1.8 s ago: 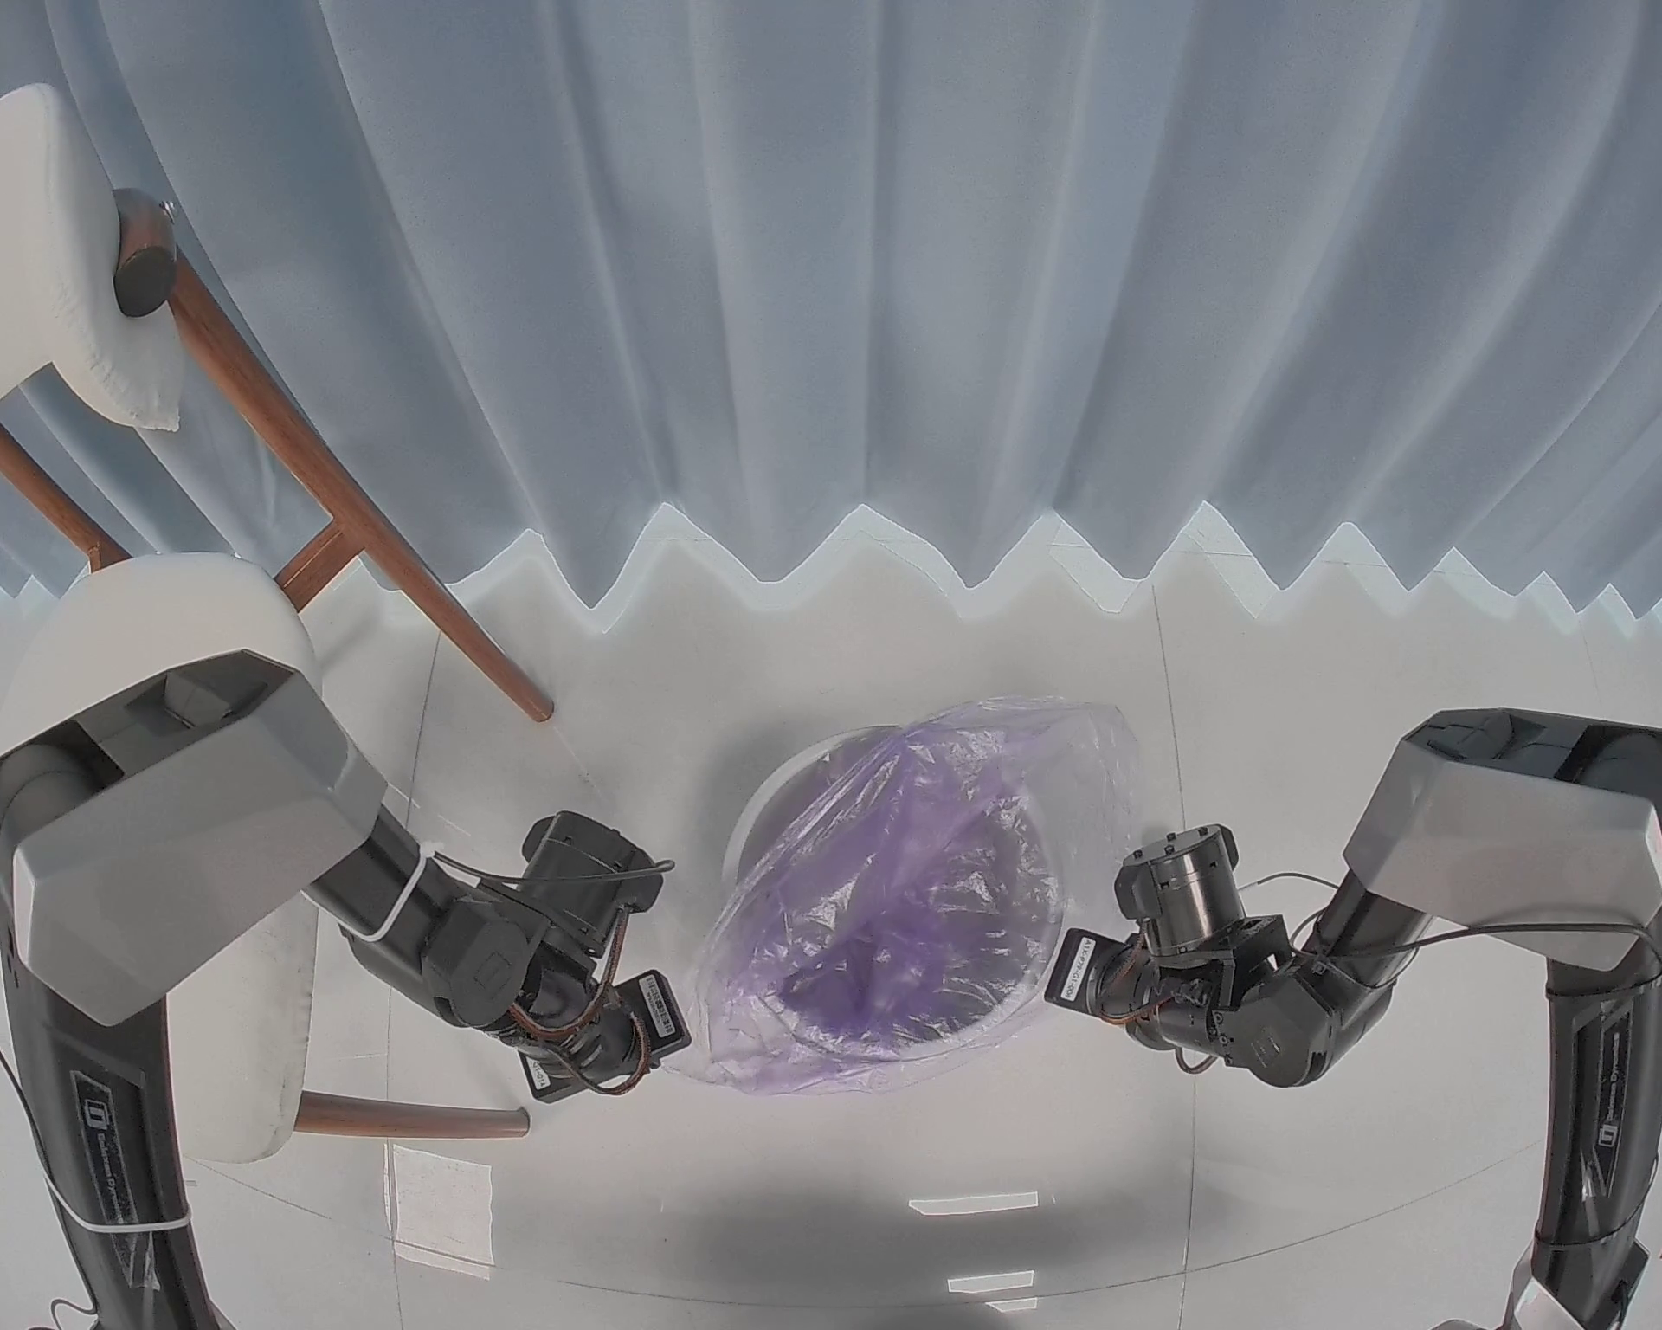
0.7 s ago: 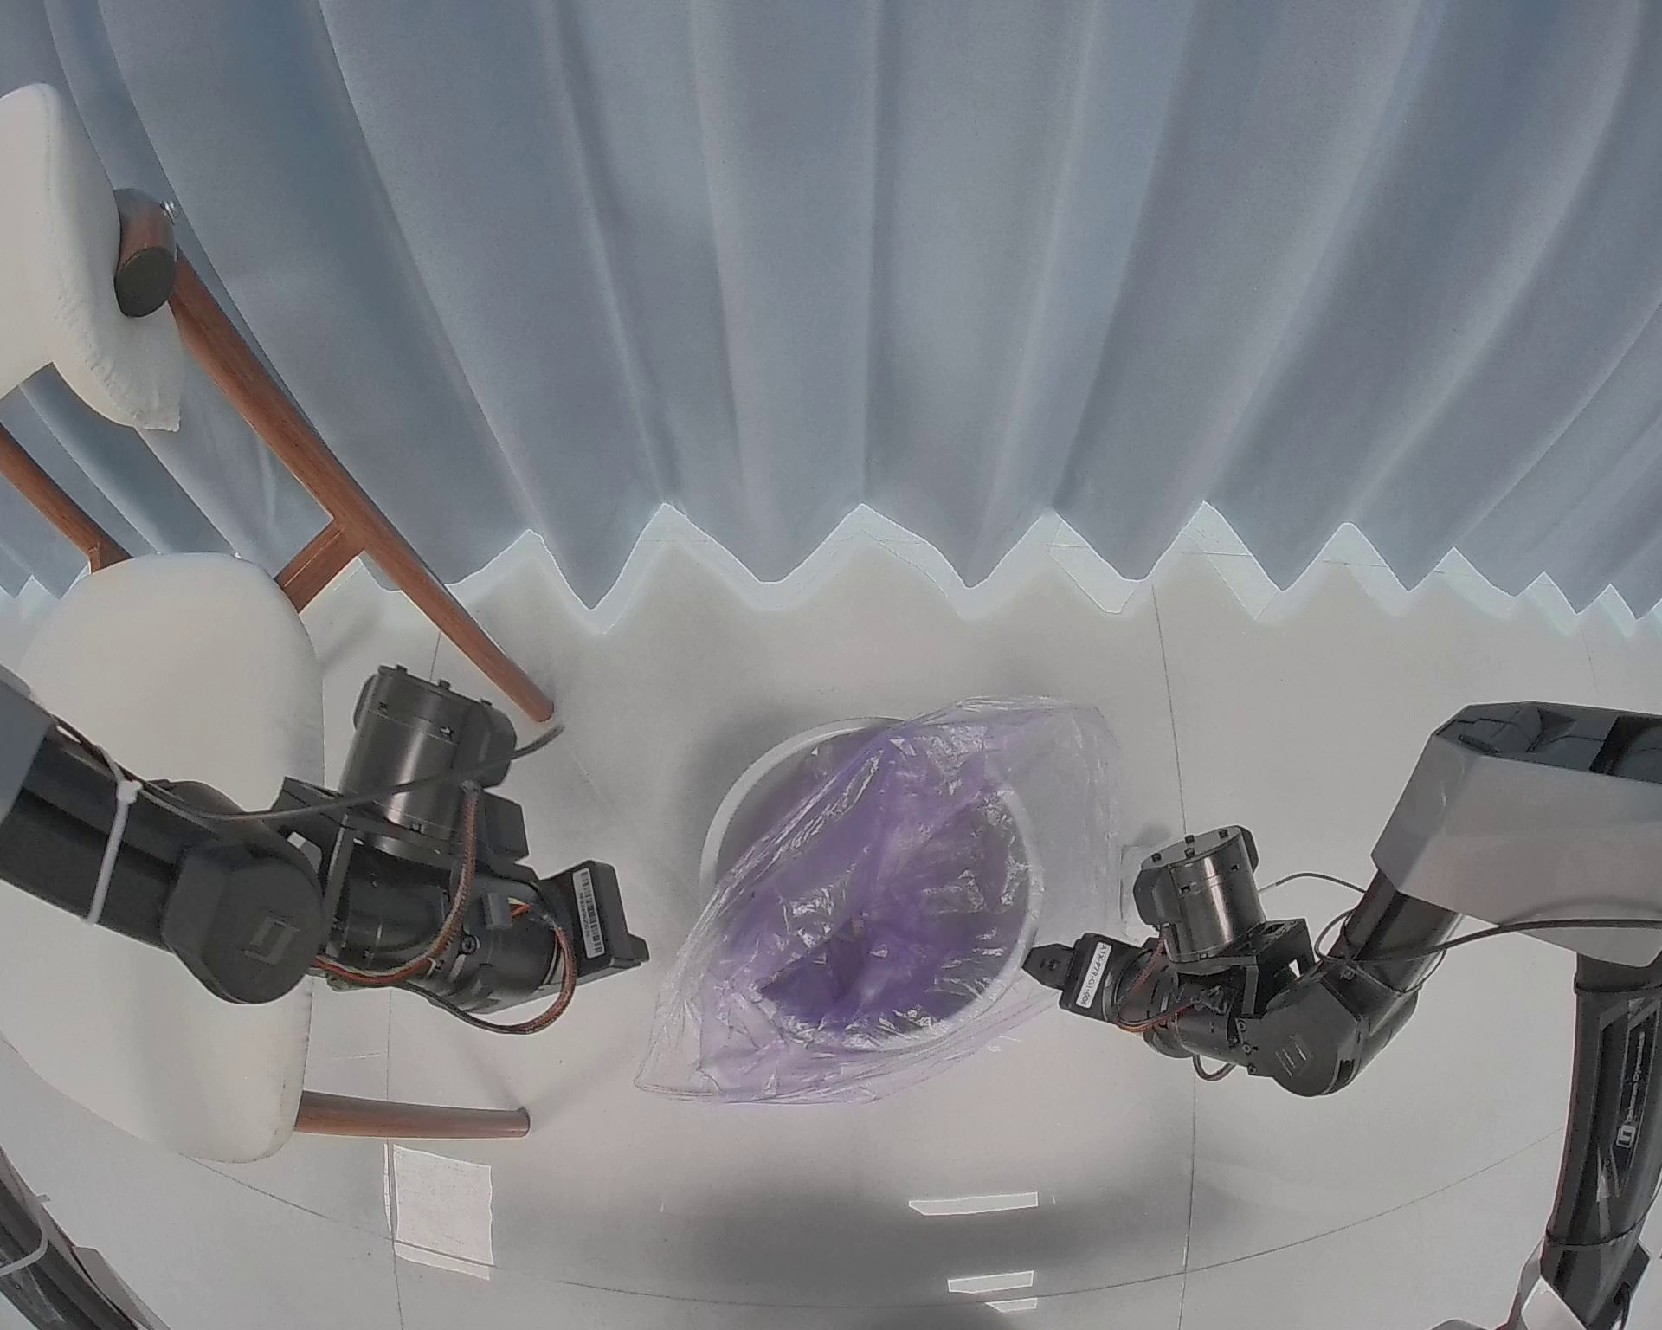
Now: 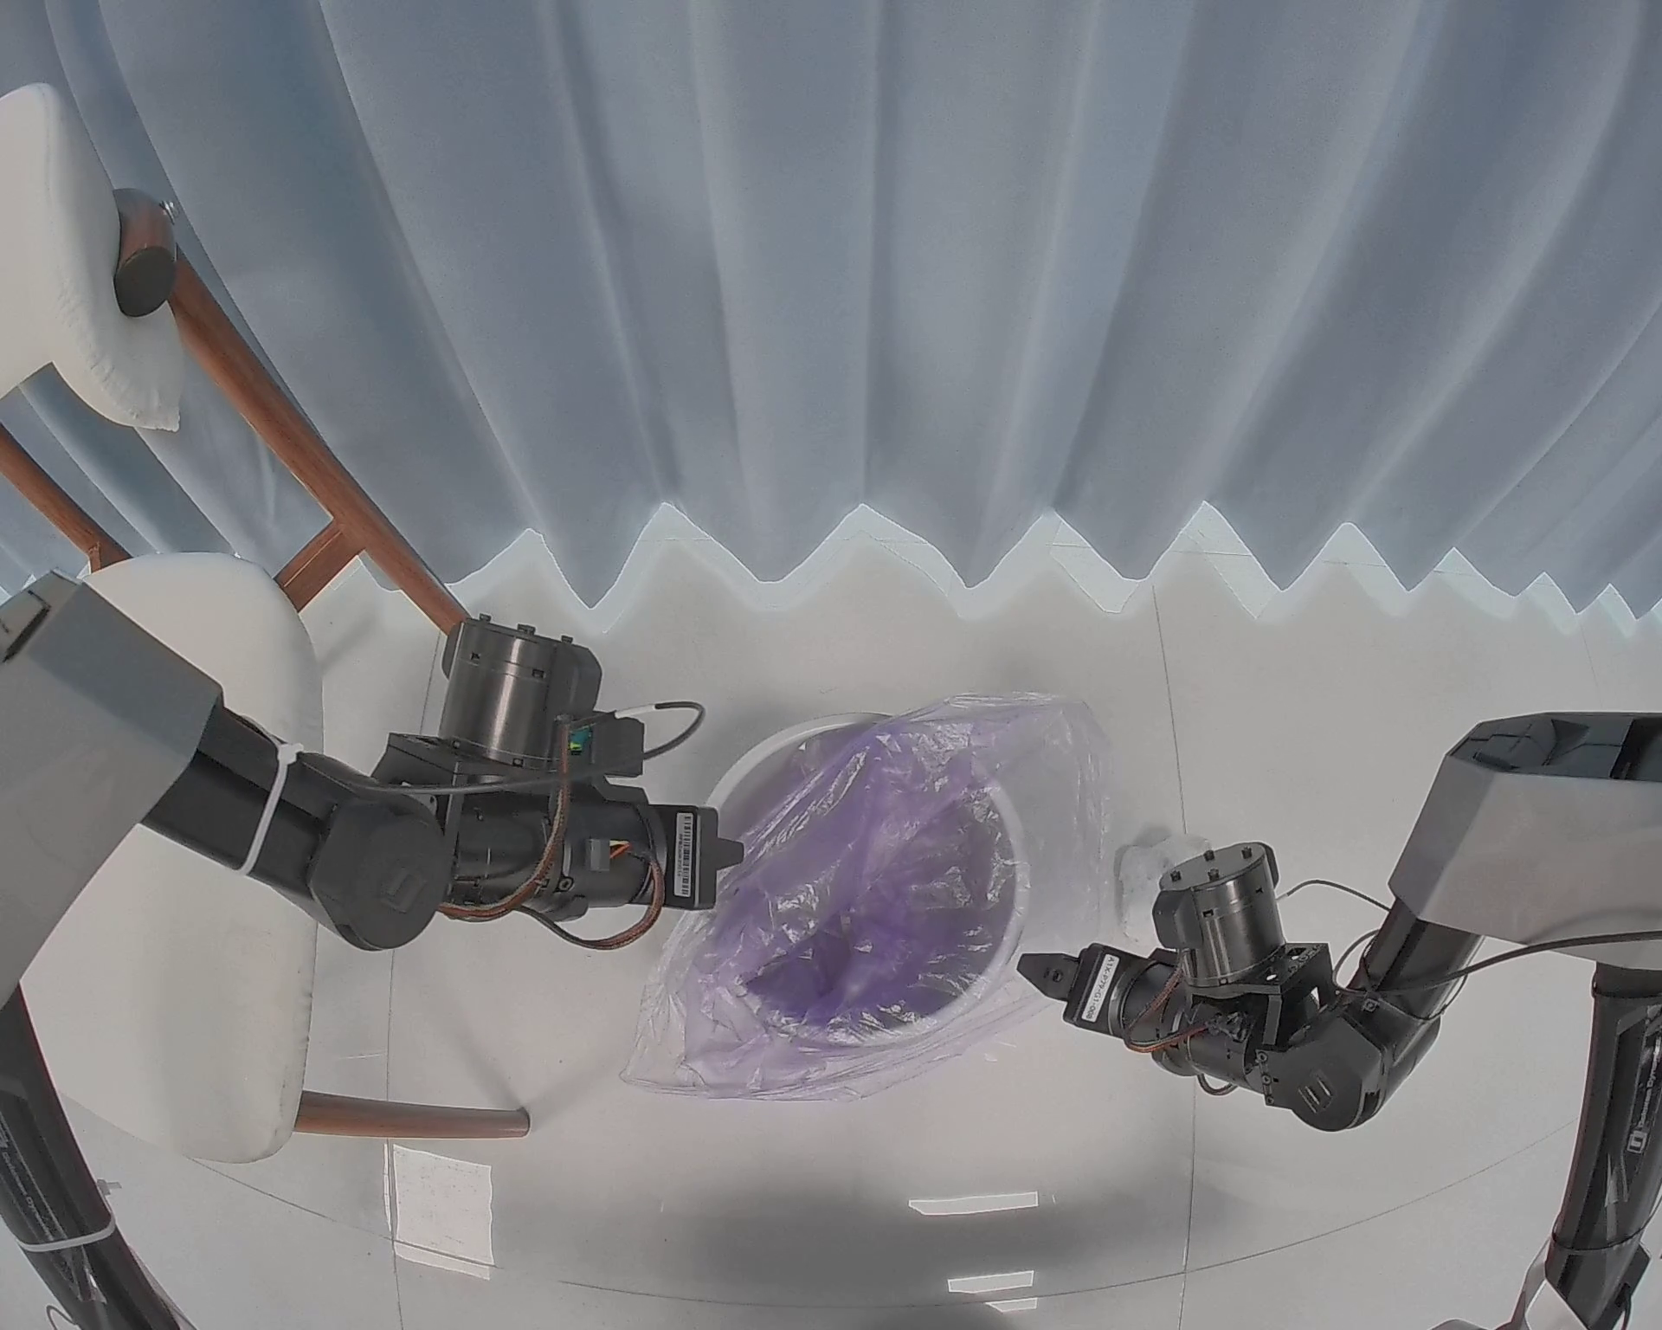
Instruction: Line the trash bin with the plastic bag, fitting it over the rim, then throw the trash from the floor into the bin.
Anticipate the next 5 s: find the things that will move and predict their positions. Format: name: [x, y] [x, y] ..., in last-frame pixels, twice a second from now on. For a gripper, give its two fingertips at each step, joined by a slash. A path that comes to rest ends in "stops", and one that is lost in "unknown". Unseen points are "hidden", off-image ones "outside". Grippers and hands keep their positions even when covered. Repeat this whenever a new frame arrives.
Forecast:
purple plastic bag: [873, 896] [873, 896] [870, 896] [849, 882] stops
robot's left gripper: [725, 849]/[738, 849] [714, 781]/[833, 796] [744, 799]/[855, 814] [744, 738]/[750, 737] [685, 753]/[691, 753] [671, 745]/[676, 743] [595, 736]/[701, 698] [553, 817]/[670, 776] [484, 914]/[601, 885] [446, 917]/[557, 887] [444, 918]/[556, 888]
robot's right gripper: [1028, 966]/[1133, 996] [1030, 975]/[1135, 1003] [1030, 976]/[1135, 1005] [1031, 976]/[1135, 1005] [1028, 977]/[1133, 1006] [1027, 969]/[1131, 999] [1028, 911]/[1130, 946] [1012, 814]/[1109, 828] [976, 737]/[1070, 746] [945, 733]/[1038, 738] [924, 740]/[1017, 737]

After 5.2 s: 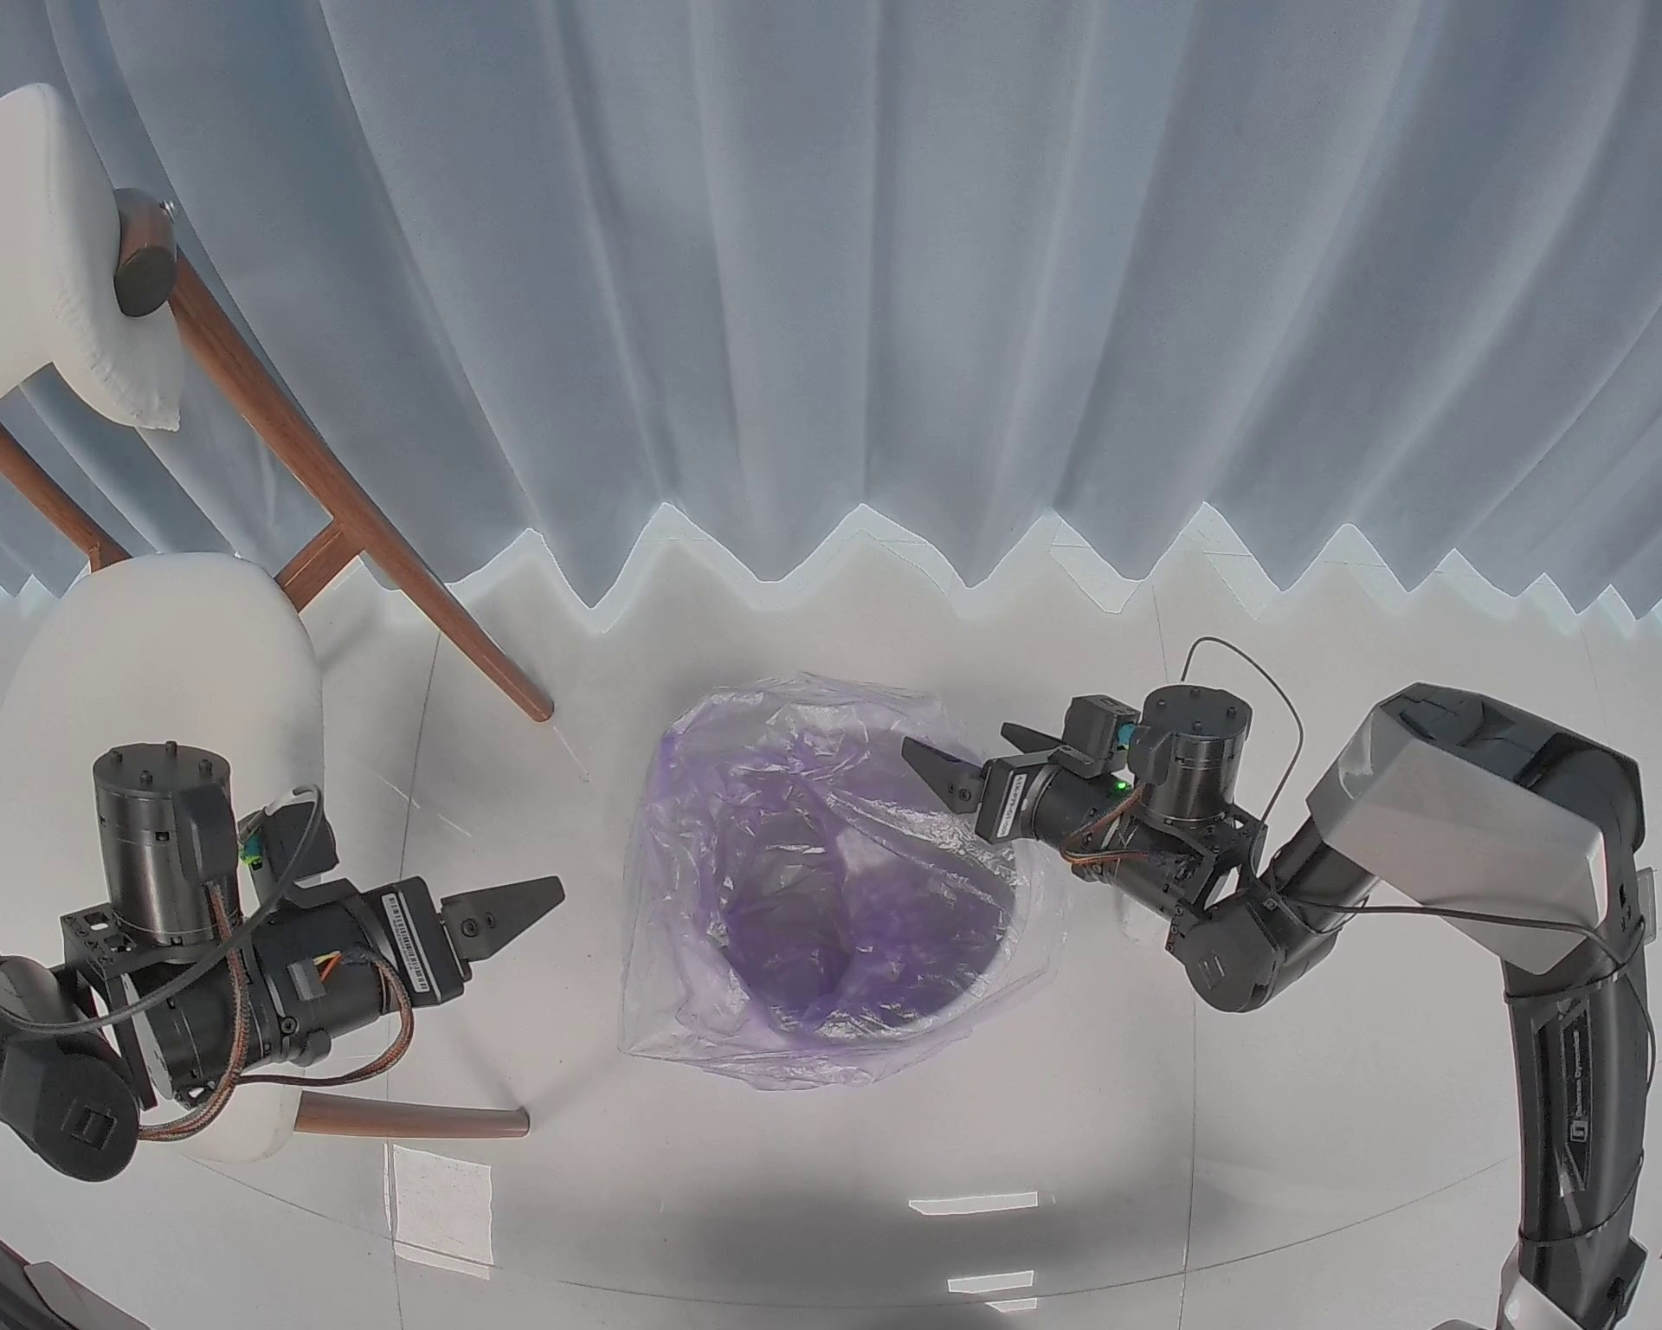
robot's left gripper: [444, 918]/[555, 889] [445, 919]/[557, 890] [452, 925]/[565, 899] [450, 937]/[564, 912] [450, 944]/[563, 920] [457, 948]/[571, 925] [561, 1009]/[676, 997] [611, 1048]/[721, 1032] [631, 1055]/[738, 1035] [636, 1070]/[743, 1051] [633, 1091]/[742, 1072]
robot's right gripper: [912, 749]/[1008, 737] [974, 735]/[981, 734] [996, 714]/[1001, 714] [989, 717]/[993, 719] [1008, 729]/[1014, 736] [1046, 663]/[1103, 735] [1097, 760]/[1168, 813] [1018, 891]/[1101, 937] [975, 953]/[1066, 991] [999, 1011]/[1005, 1013] [1008, 1060]/[1013, 1061]

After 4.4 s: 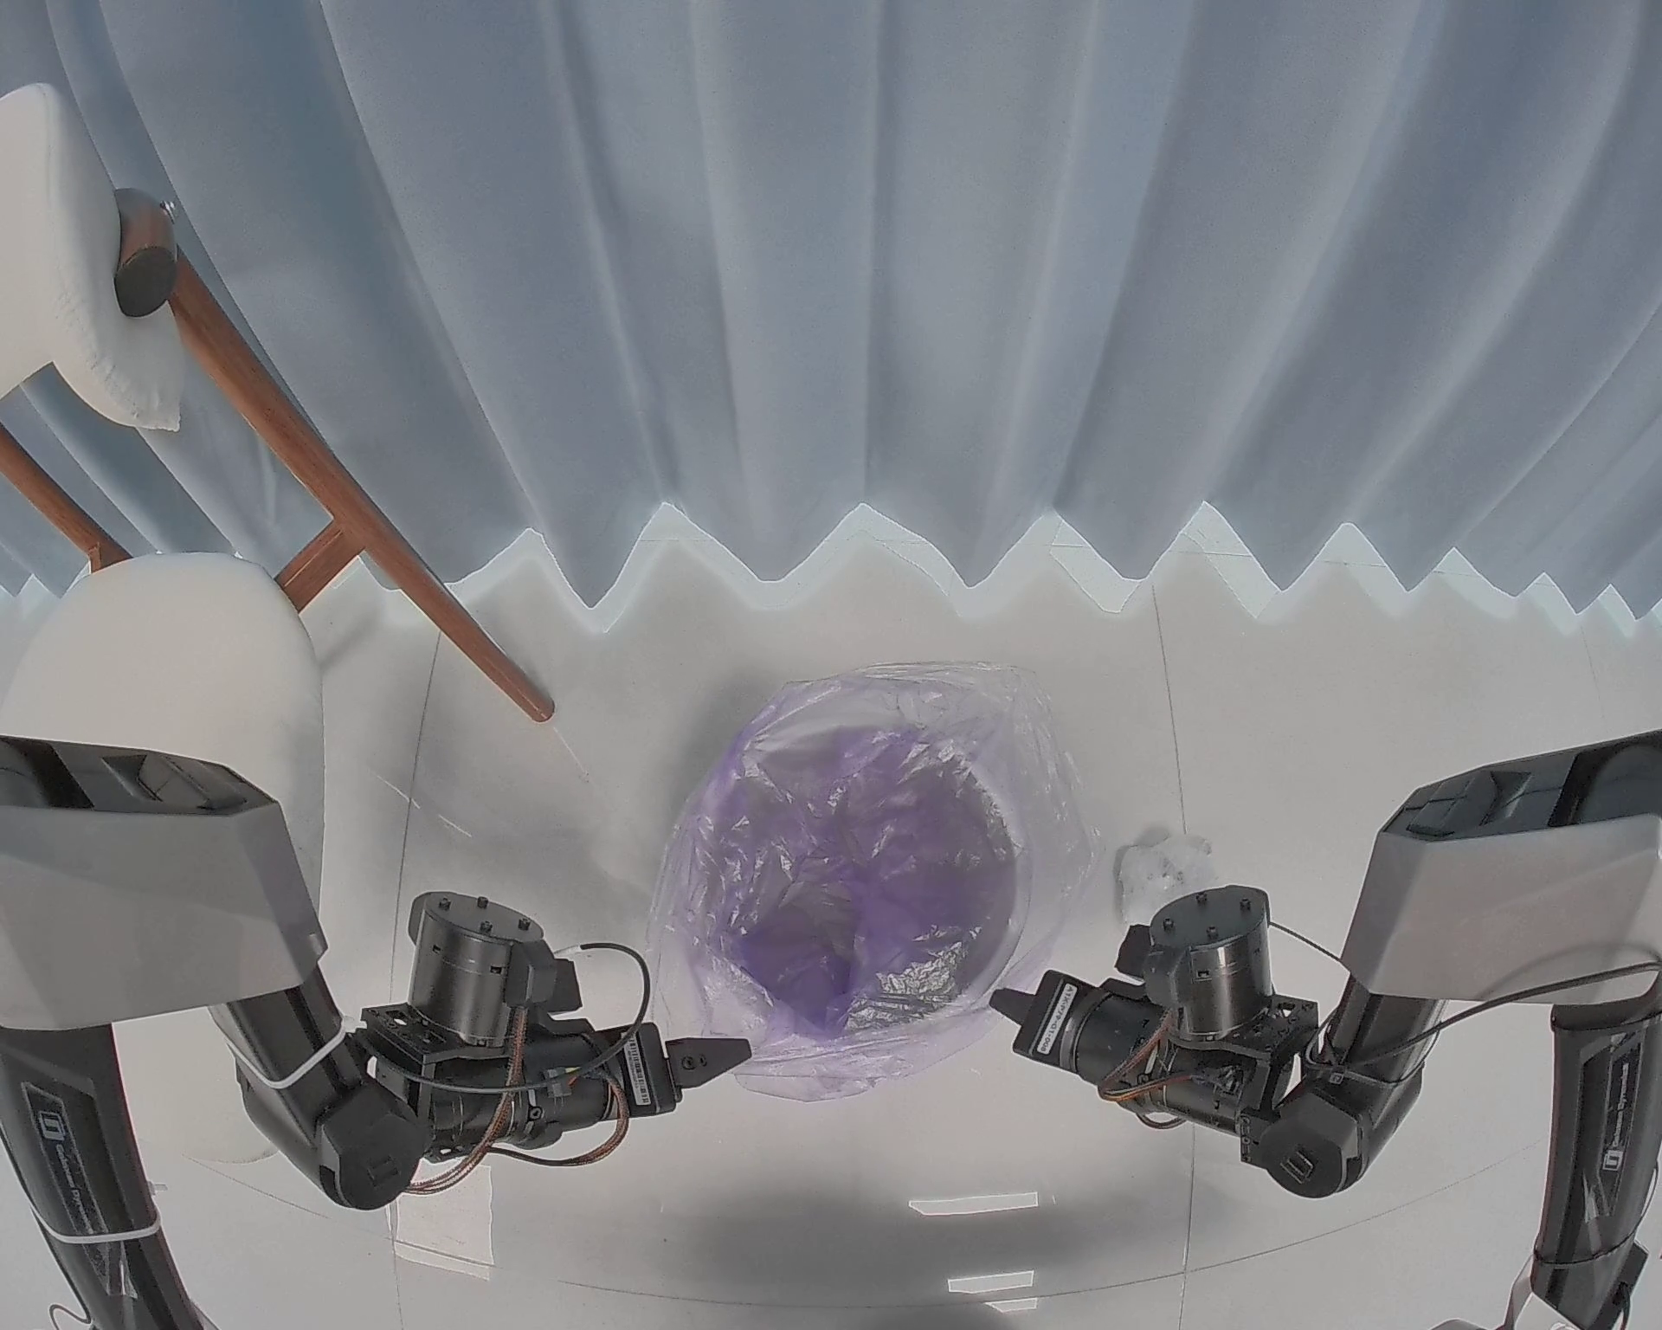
robot's left gripper: [635, 1067]/[743, 1048] [638, 1088]/[746, 1069] [642, 1098]/[746, 1065] [574, 1120]/[679, 1082] [633, 1127]/[725, 1066] [670, 1055]/[748, 991] [664, 1068]/[668, 1066] [625, 1024]/[629, 1021] [665, 1023]/[670, 1020] stops
robot's right gripper: [999, 1002]/[1006, 1004] [1009, 1052]/[1015, 1054] [1000, 1098]/[1006, 1098] [986, 1073]/[993, 1072] [1000, 1115]/[1006, 1114] [985, 1126]/[991, 1125] [983, 1118]/[990, 1117] [990, 1086]/[997, 1086] [976, 1042]/[1015, 1043] [988, 1006]/[1088, 1019] [1034, 1012]/[1040, 1013]

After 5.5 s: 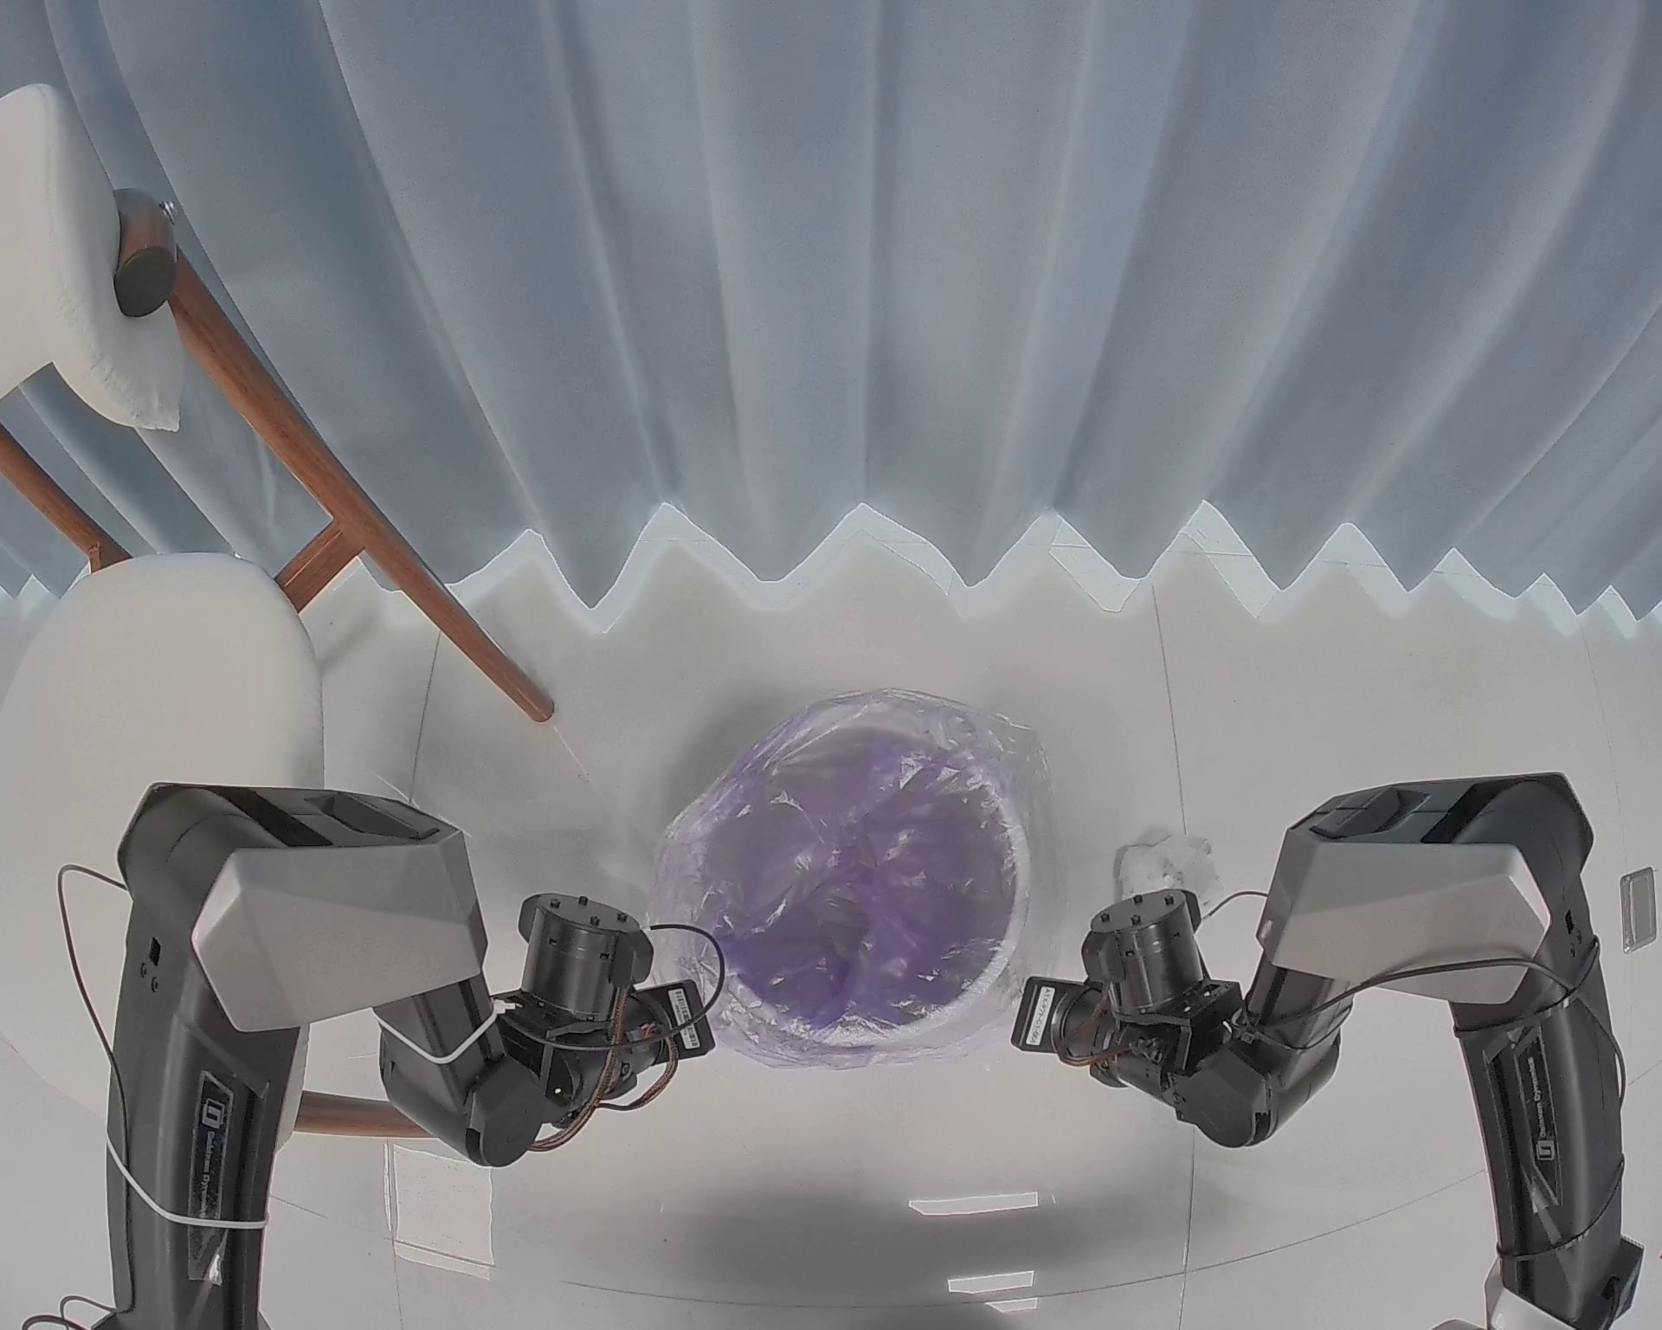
robot's left gripper: [678, 1003]/[683, 1002] [629, 1023]/[736, 1005] [558, 1100]/[677, 1092] [599, 954]/[715, 943] [591, 758]/[709, 761] [630, 758]/[748, 798] [661, 736]/[763, 787] [681, 743]/[686, 745] [648, 735]/[654, 736] [585, 703]/[690, 711] [516, 694]/[628, 683]
robot's right gripper: [1033, 996]/[1039, 996] [988, 960]/[1087, 975] [1021, 990]/[1125, 1003] [1038, 978]/[1141, 991] [1040, 969]/[1143, 982] [1033, 959]/[1136, 972] [1020, 968]/[1124, 980] [1018, 973]/[1122, 984] [1020, 968]/[1123, 980] [1015, 973]/[1119, 984] [1043, 964]/[1146, 978]

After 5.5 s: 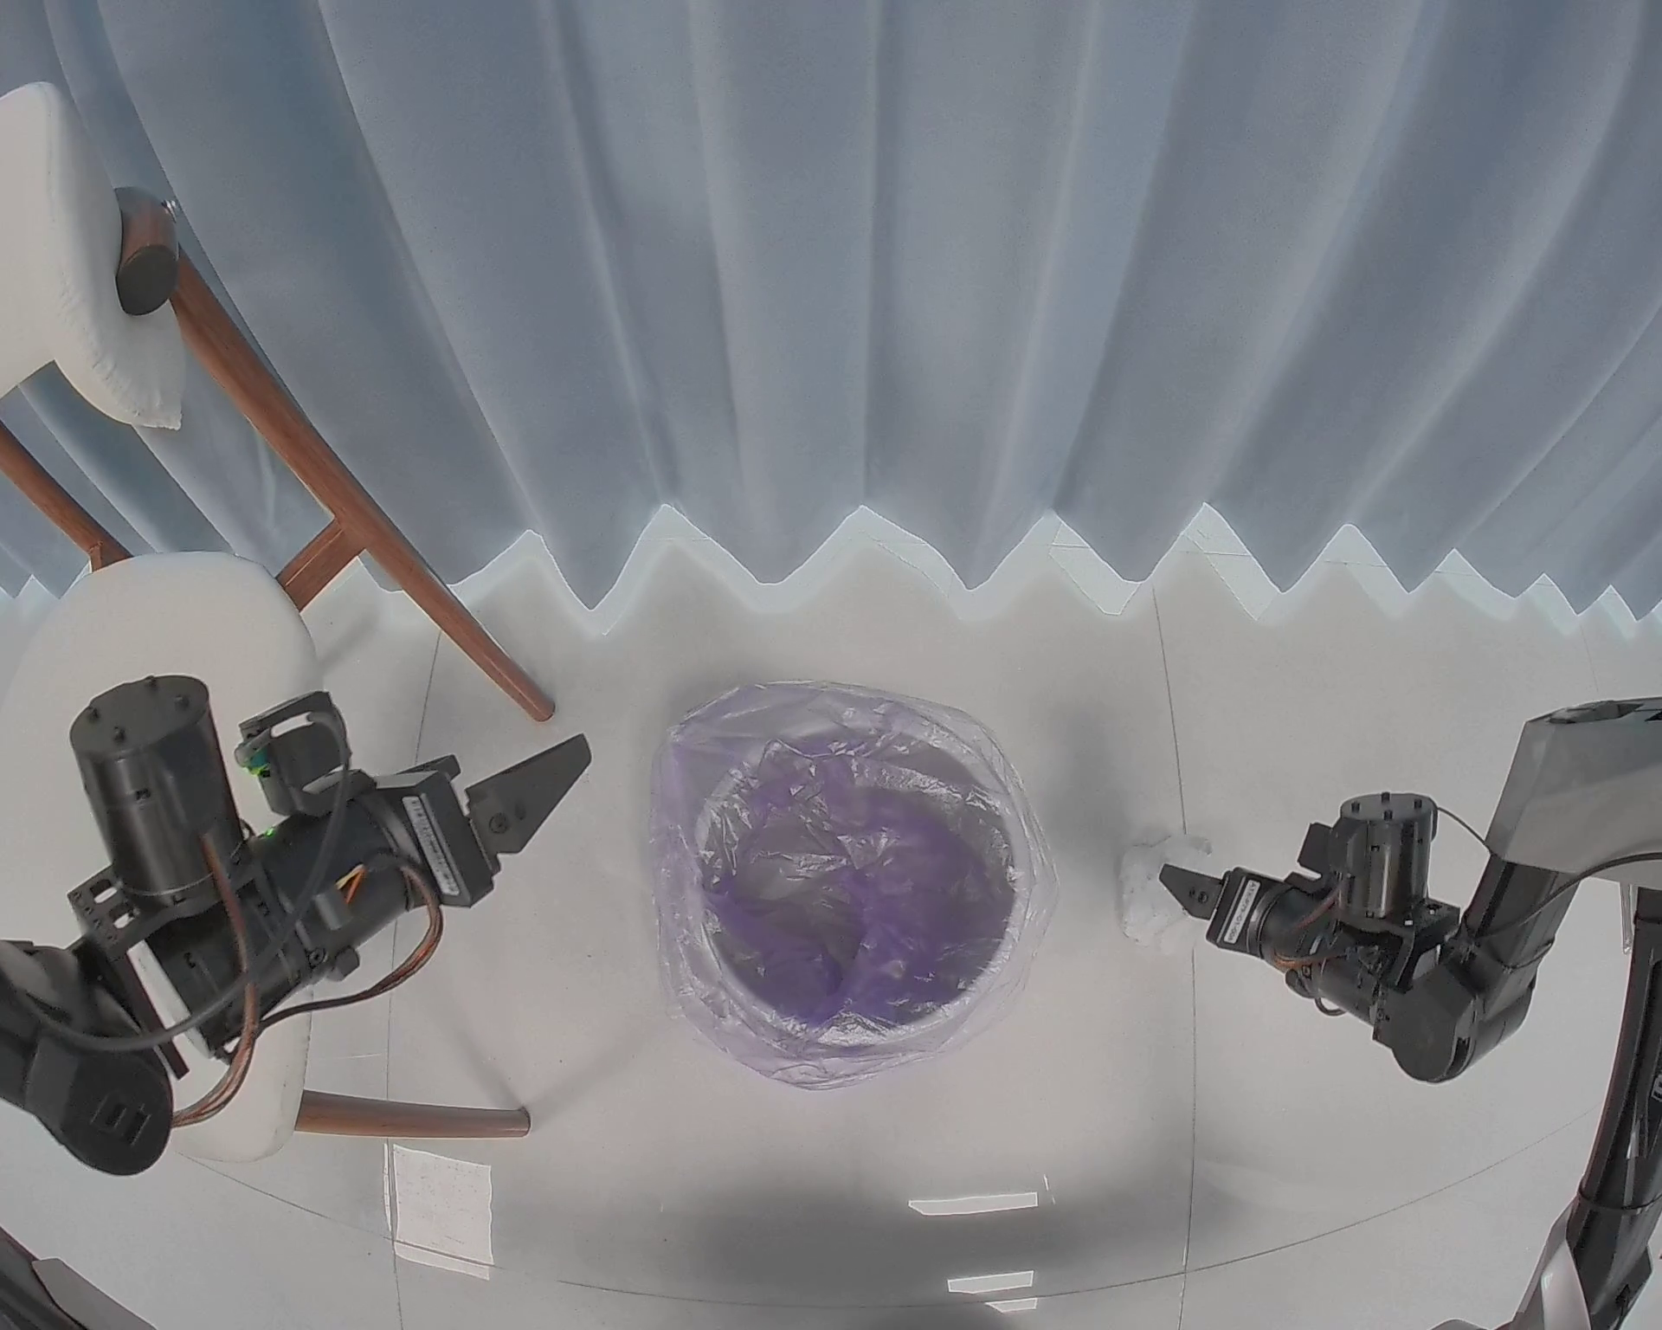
crumpled white paper: [1166, 886] [1166, 886] [1167, 886] [1170, 884] [1174, 883] [1195, 868] [1111, 961] [1002, 903] [892, 845] [803, 814] [807, 828]
robot's left gripper: [456, 761]/[580, 748] [363, 867]/[474, 874] [308, 856]/[415, 860] [303, 862]/[409, 866] [281, 862]/[385, 860] [244, 869]/[346, 864] [135, 857]/[231, 849] [73, 911]/[170, 919] [38, 953]/[135, 962] [52, 1109]/[148, 1127] [125, 1126]/[253, 1242]
robot's right gripper: [1168, 878]/[1259, 902] [1147, 798]/[1239, 809] [1147, 786]/[1234, 796] [1157, 836]/[1235, 845] [1193, 851]/[1201, 852] [1214, 826]/[1223, 826] [1139, 922]/[1149, 915] [1002, 863]/[1013, 854] [873, 811]/[884, 803] [831, 781]/[843, 775] [823, 802]/[841, 793]

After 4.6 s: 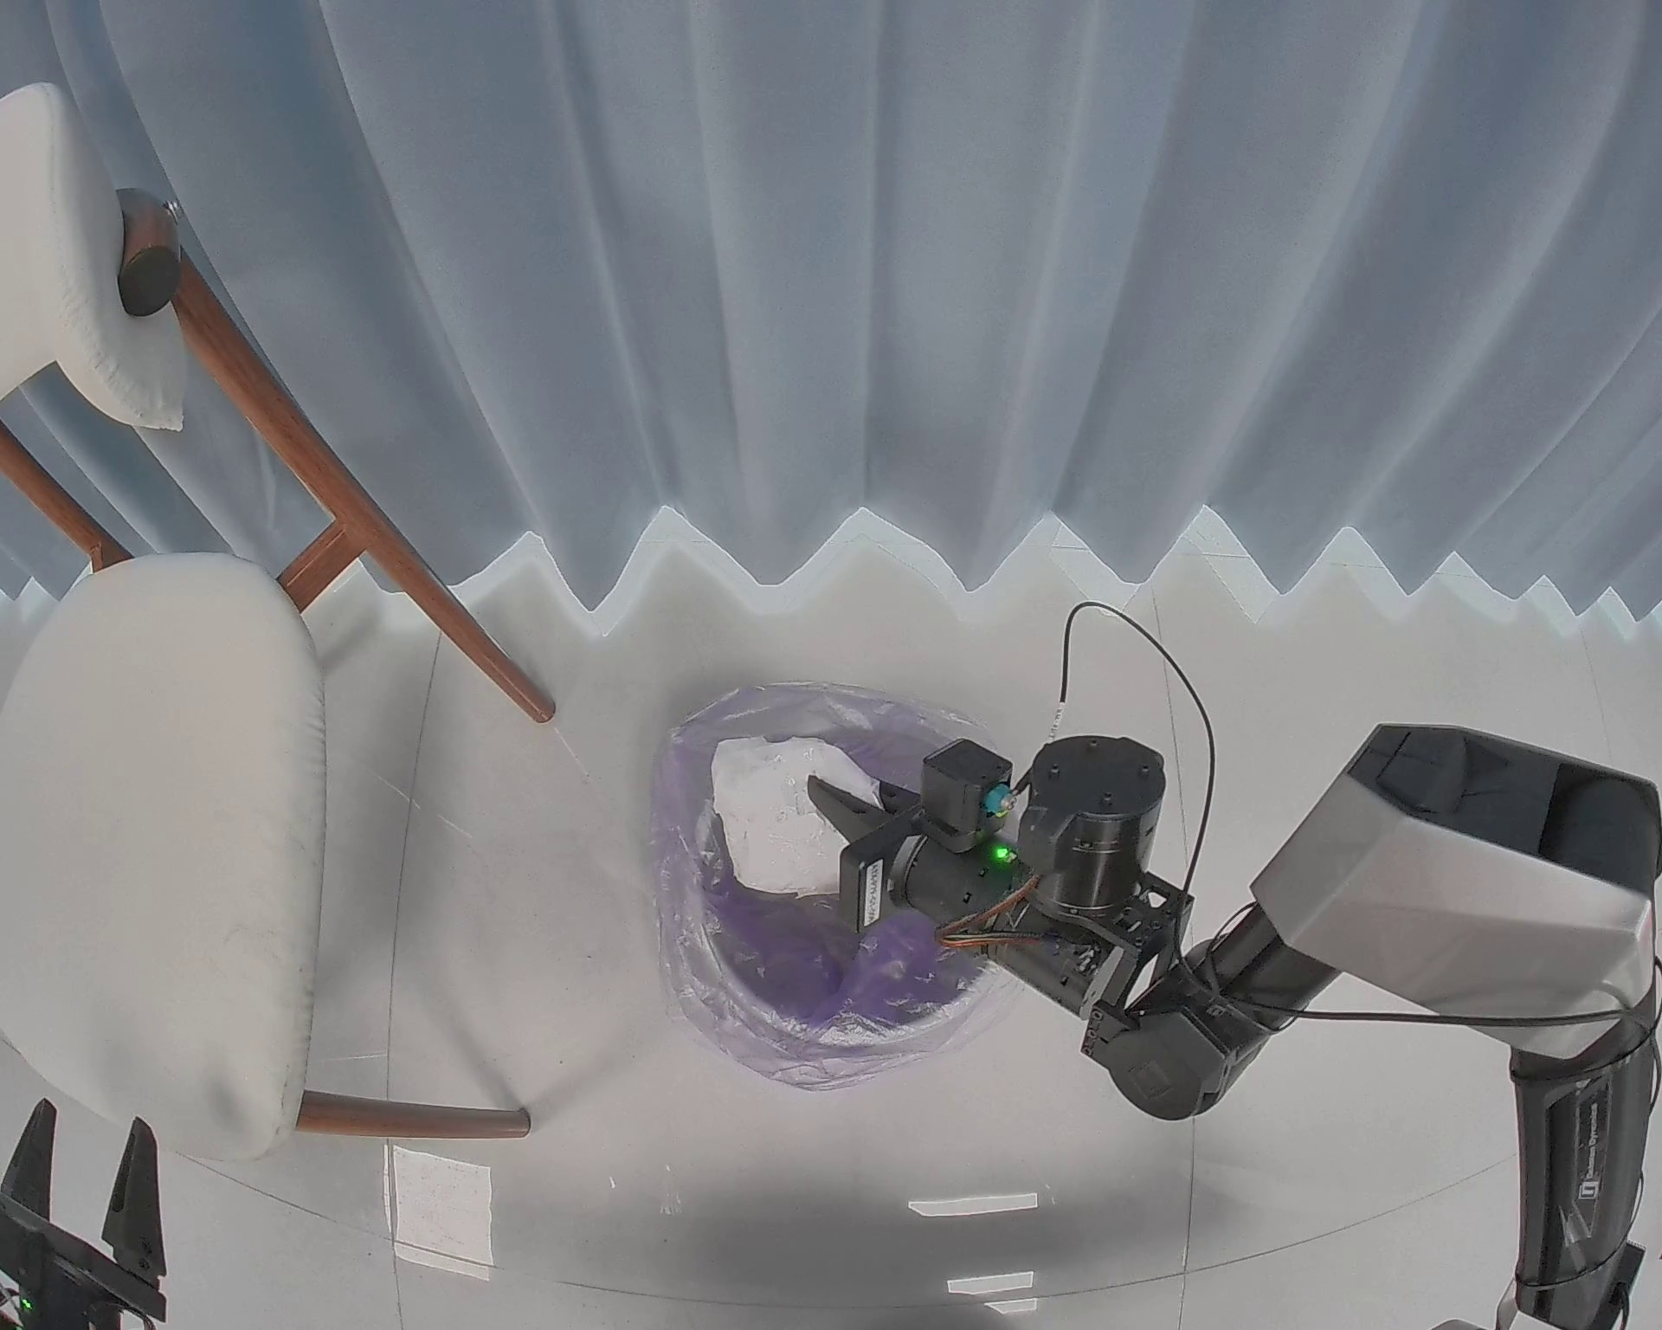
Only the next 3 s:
crumpled white paper: [792, 816] [810, 831] [836, 883] stops
robot's left gripper: [50, 1105]/[143, 1127] [120, 1124]/[248, 1235] [80, 1118]/[198, 1182] stops
robot's right gripper: [819, 787]/[830, 781] [815, 809]/[863, 785] [814, 765]/[940, 719] [1133, 698]/[1253, 668] [1458, 826]/[1549, 788] [1558, 1072]/[1647, 1038] [1575, 1099]/[1659, 1055]

